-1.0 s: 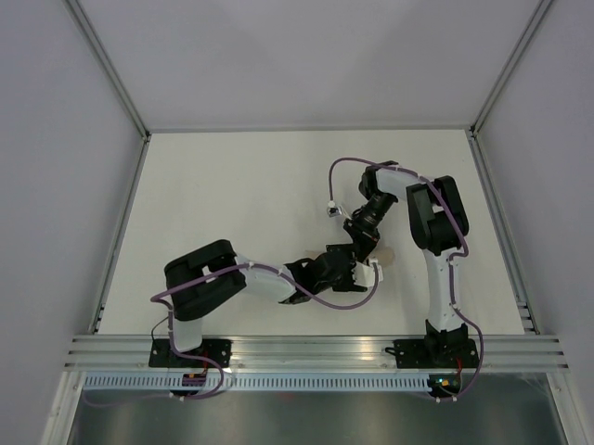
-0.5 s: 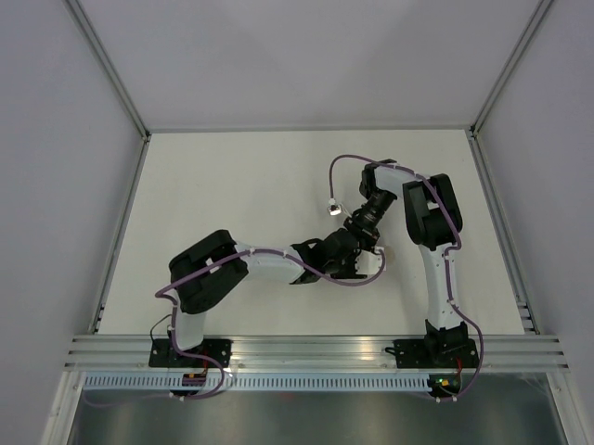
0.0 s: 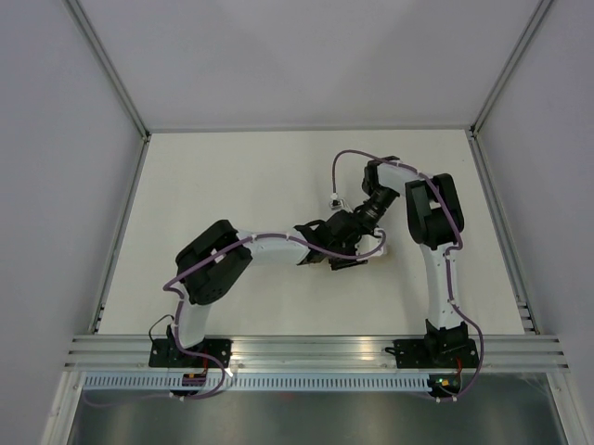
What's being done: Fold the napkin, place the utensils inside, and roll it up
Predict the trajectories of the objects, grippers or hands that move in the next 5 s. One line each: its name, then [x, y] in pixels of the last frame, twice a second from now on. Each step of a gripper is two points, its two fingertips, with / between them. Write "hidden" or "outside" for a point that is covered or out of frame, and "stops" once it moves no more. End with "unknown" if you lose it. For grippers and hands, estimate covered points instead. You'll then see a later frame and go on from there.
rolled beige napkin: [350, 255] [350, 252] [360, 247] [369, 242] [374, 239] [377, 236] [379, 233] [378, 227] [378, 219] [378, 209] [378, 203]
robot's left gripper: [350, 255]/[351, 265] [349, 252]/[352, 260] [359, 246]/[366, 252] [367, 242]/[376, 246] [373, 238]/[383, 241] [377, 236]/[387, 238] [377, 234]/[392, 237] [371, 235]/[387, 239] [363, 230]/[379, 235] [349, 221]/[367, 226] [346, 219]/[363, 223]
robot's right gripper: [357, 259]/[358, 255] [358, 223]/[364, 218] [373, 201]/[383, 198] [390, 209]/[402, 208] [387, 222]/[401, 224] [383, 224]/[396, 226] [383, 221]/[392, 222] [381, 215]/[389, 214] [381, 204]/[389, 202] [374, 194]/[385, 191] [371, 192]/[386, 187]

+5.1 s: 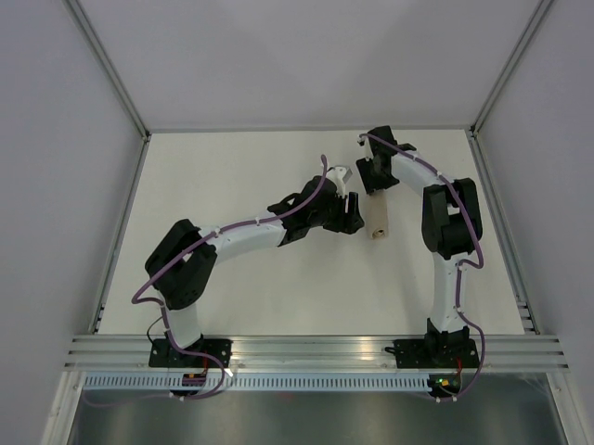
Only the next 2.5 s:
robot's left gripper: [345, 219]/[363, 223] [344, 221]/[361, 225] [344, 218]/[361, 223] [342, 218]/[359, 223] [307, 212]/[326, 218] [281, 223]/[301, 230]
robot's right gripper: [371, 192]/[386, 187] [369, 192]/[385, 186] [369, 190]/[386, 184] [372, 182]/[389, 177] [428, 165]/[452, 163] [426, 194]/[452, 189]

